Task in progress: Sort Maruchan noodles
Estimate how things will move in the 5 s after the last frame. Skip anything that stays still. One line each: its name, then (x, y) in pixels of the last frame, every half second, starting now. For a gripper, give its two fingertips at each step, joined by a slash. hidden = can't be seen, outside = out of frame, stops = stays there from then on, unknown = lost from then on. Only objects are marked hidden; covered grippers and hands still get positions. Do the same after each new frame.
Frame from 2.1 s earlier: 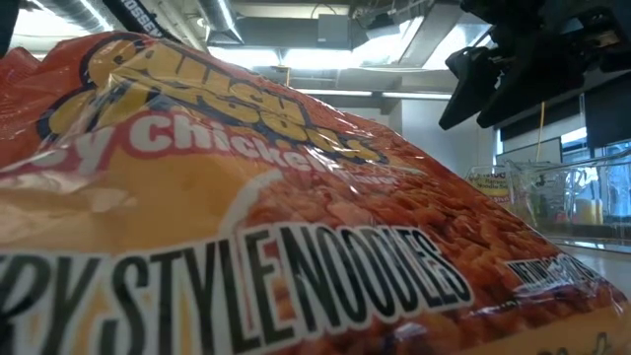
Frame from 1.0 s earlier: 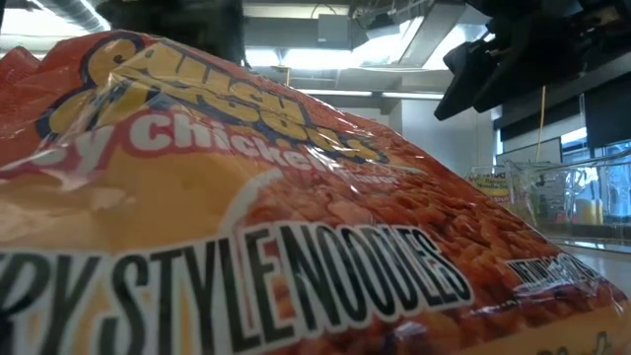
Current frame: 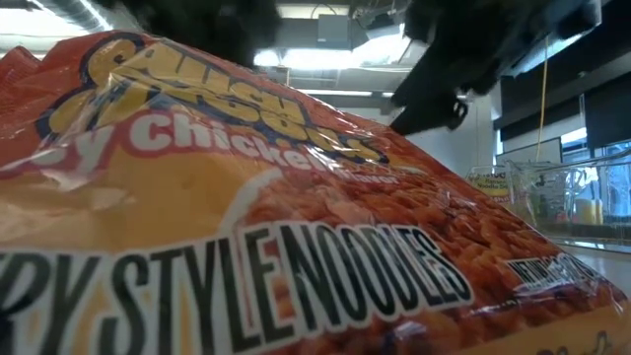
robot's left gripper: (281, 150)/(287, 140) (171, 206)/(173, 210) (194, 226)/(198, 228) (205, 249)/(211, 251) (220, 245)/(225, 247) (221, 245)/(225, 246) (221, 244)/(226, 246) (221, 244)/(226, 245) (220, 239)/(223, 242) (225, 228)/(230, 231) (232, 219)/(237, 221)
robot's right gripper: (393, 106)/(389, 133) (332, 177)/(349, 221) (288, 201)/(315, 247) (279, 195)/(305, 240) (267, 176)/(290, 224) (303, 177)/(324, 219) (293, 201)/(317, 244) (247, 195)/(273, 240) (236, 167)/(253, 217) (239, 131)/(250, 179) (253, 191)/(276, 222)

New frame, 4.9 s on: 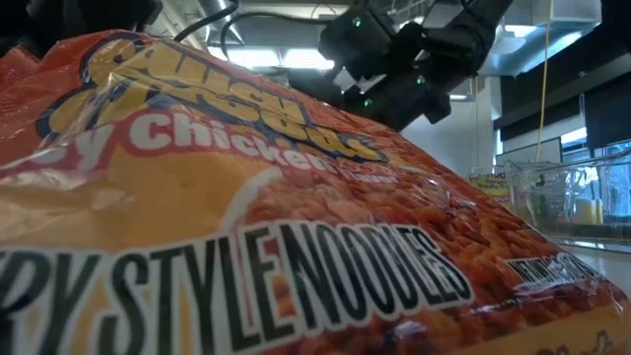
green noodle packet: hidden hidden hidden hidden (494, 122) (509, 168) (513, 190) (515, 194) (517, 198) stops
robot's left gripper: (233, 218)/(238, 221) (231, 221)/(235, 224) (215, 180)/(214, 176) (213, 179)/(213, 175) (213, 179)/(213, 175) (215, 178)/(216, 174) (216, 178)/(217, 174) (216, 178)/(217, 174) (216, 178)/(216, 174) (218, 177)/(219, 172) (207, 117)/(204, 99)
robot's right gripper: (252, 183)/(276, 216) (251, 195)/(259, 209) (309, 152)/(311, 158) (426, 102)/(424, 102) (495, 121)/(490, 117) (509, 181)/(500, 176) (509, 194)/(497, 186) (504, 168)/(490, 158) (509, 177)/(499, 169) (486, 135)/(481, 135) (443, 22)/(422, 45)

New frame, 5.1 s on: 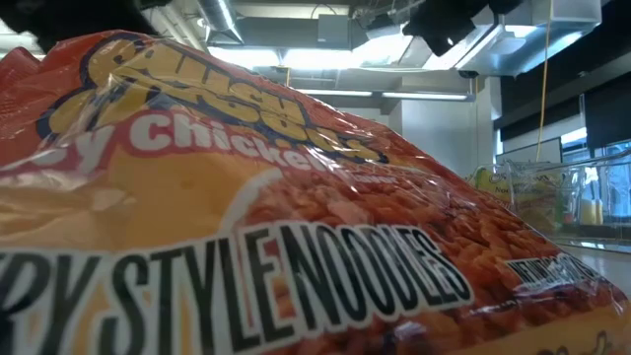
orange Saucy Noods packet: (261, 217) (261, 217) (272, 222) (288, 231) (355, 204) (485, 85) (544, 79) (586, 107) (592, 140) (584, 173) (586, 182)
robot's left gripper: (200, 110)/(197, 90) (178, 125)/(169, 99) (179, 144)/(169, 120) (177, 145)/(167, 120) (177, 146)/(166, 121) (178, 145)/(167, 121) (185, 146)/(176, 123) (195, 149)/(188, 127) (198, 150)/(192, 129) (205, 152)/(201, 131) (204, 153)/(200, 133)
robot's right gripper: (437, 0)/(413, 29) (404, 2)/(349, 83) (316, 68)/(265, 152) (337, 179)/(309, 198) (375, 146)/(373, 147) (495, 47)/(494, 47) (577, 31)/(577, 31) (589, 95)/(589, 95) (595, 126)/(595, 126) (586, 153)/(586, 153) (586, 165)/(586, 165)

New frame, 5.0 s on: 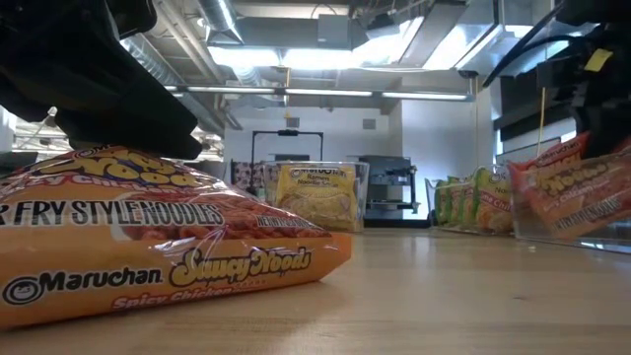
orange Saucy Noods packet: (586, 182) (574, 176) (580, 199) stops
orange Saucy Noods packet: (148, 237) (148, 237) (148, 237) (148, 237) (148, 237) (148, 237) (148, 237) (148, 237) (148, 237) (148, 237) (123, 235)
orange Saucy Noods packet: hidden hidden hidden hidden hidden hidden hidden hidden (627, 229) (493, 241) (456, 238)
robot's left gripper: (204, 153)/(200, 133) (202, 158)/(198, 140) (201, 159)/(196, 141) (204, 160)/(201, 142) (205, 160)/(201, 142) (208, 160)/(205, 143) (208, 161)/(205, 144) (208, 161)/(205, 144) (216, 161)/(215, 144) (257, 125)/(262, 102) (353, 114)/(365, 79)
robot's right gripper: (586, 165)/(586, 165) (568, 157)/(567, 156) (578, 172)/(558, 161) (605, 84)/(583, 102) outside outside outside outside outside (609, 230)/(590, 232) (453, 166)/(449, 168)

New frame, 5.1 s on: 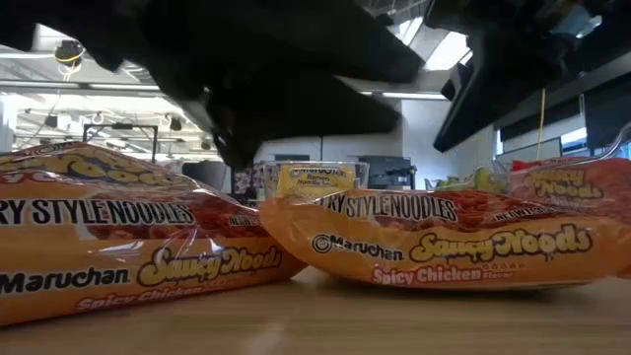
orange Saucy Noods packet: (118, 235) (91, 229) stops
orange Saucy Noods packet: (449, 238) (367, 235) (370, 235) (376, 233) (383, 232) (384, 232) (378, 230) (393, 193) (451, 115) (555, 105) (584, 136)
robot's left gripper: (397, 126)/(415, 87) (333, 241)/(346, 237) (341, 229)/(356, 230) (345, 267)/(360, 272) (343, 270)/(357, 277) (344, 268)/(358, 276) (346, 263)/(359, 272) (328, 226)/(335, 233) (327, 216)/(333, 222) (329, 210)/(336, 216) (330, 205)/(339, 211)
robot's right gripper: (447, 147)/(443, 150) (451, 146)/(438, 156) (391, 147)/(388, 180) (395, 198)/(399, 232) (389, 202)/(389, 252) (386, 187)/(382, 253) (378, 205)/(375, 247) (386, 209)/(383, 228) (443, 100)/(435, 118) (551, 78)/(542, 89) (576, 127)/(567, 130)

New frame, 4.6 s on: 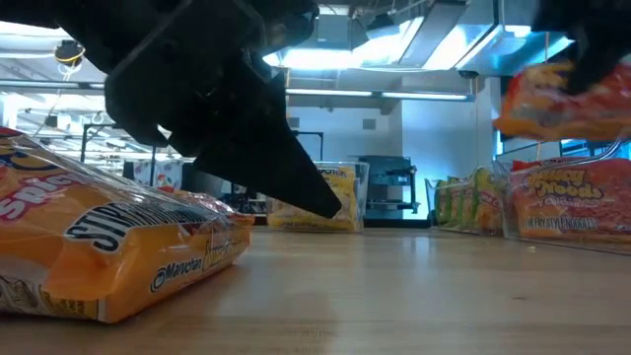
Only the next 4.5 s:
orange Saucy Noods packet: (580, 199) (580, 199) (568, 201) stops
orange Saucy Noods packet: (91, 229) (91, 229) (91, 229) (91, 229) (91, 229) (91, 229) (59, 234) (13, 243) stops
orange Saucy Noods packet: (576, 103) (586, 144) (576, 180) (578, 194) stops
robot's left gripper: (330, 208)/(337, 214) (330, 205)/(339, 211) (330, 203)/(339, 209) (332, 202)/(341, 208) (336, 198)/(346, 203) (300, 127)/(304, 115) (12, 152)/outside outside outside outside
robot's right gripper: (570, 93)/(561, 101) (573, 137)/(563, 138) (565, 171)/(553, 170) (580, 189)/(567, 188) (610, 180)/(580, 179) (506, 84)/(492, 108) (369, 60)/(359, 98) (307, 149)/(305, 173) (314, 152)/(306, 174) (309, 158)/(305, 175)

